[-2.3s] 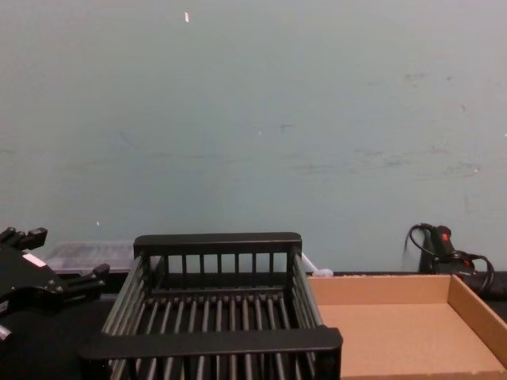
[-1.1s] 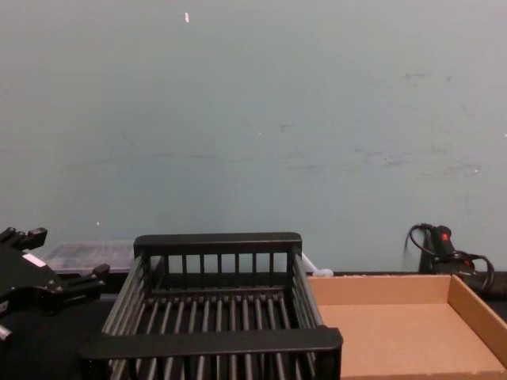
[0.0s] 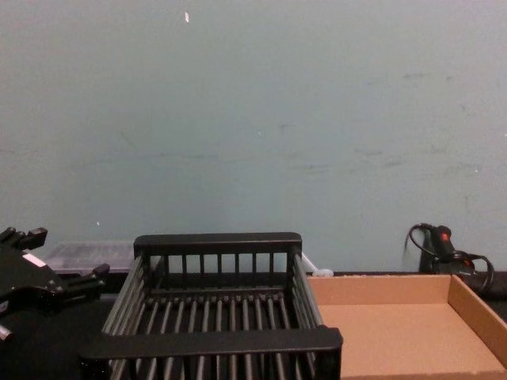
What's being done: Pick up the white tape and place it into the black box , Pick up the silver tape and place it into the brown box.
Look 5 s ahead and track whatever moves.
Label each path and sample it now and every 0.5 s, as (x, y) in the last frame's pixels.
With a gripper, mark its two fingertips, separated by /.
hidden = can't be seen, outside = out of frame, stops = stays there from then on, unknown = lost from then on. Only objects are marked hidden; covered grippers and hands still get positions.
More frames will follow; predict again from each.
white tape roll: hidden hidden hidden hidden (499, 364) (445, 328) (390, 292) (338, 276) (295, 267) (262, 257) (258, 256)
right gripper: outside outside outside outside outside outside (383, 253)/(392, 245) (354, 251)/(363, 244) (310, 242)/(319, 236) (278, 233)/(287, 226) (275, 232)/(284, 226)

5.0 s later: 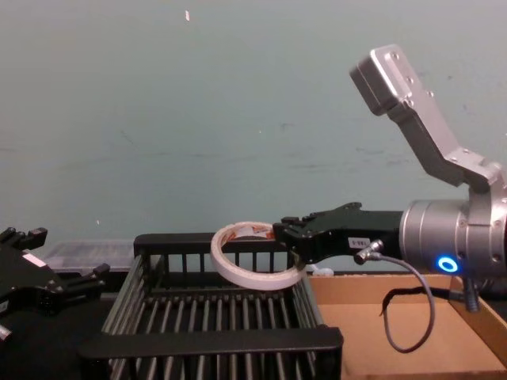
white tape roll: (258, 256) (257, 346) stops
right gripper: (275, 232)/(284, 226) (265, 236)/(289, 222) (259, 243)/(301, 216) (268, 240)/(316, 211) (315, 255)/(364, 222) (372, 323)/(416, 277) (388, 378)/(432, 354) outside outside outside outside

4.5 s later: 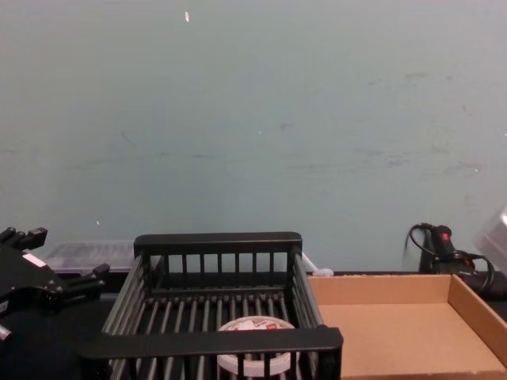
silver tape roll: hidden hidden hidden hidden hidden (402, 378) (421, 327) (422, 320) (423, 329) (423, 350) (423, 350)
right gripper: outside outside outside outside outside (402, 369)/(414, 356) (422, 307)/(433, 300) (424, 302)/(436, 296) (422, 300)/(439, 292) (412, 303)/(446, 289) (409, 297)/(453, 276)

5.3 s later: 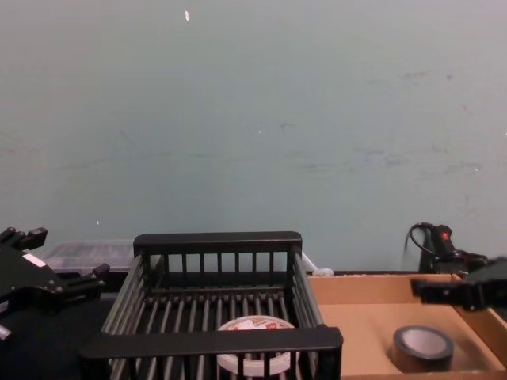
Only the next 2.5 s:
right gripper: (413, 287)/(455, 264) (435, 273)/(469, 267) (441, 272)/(473, 269) stops

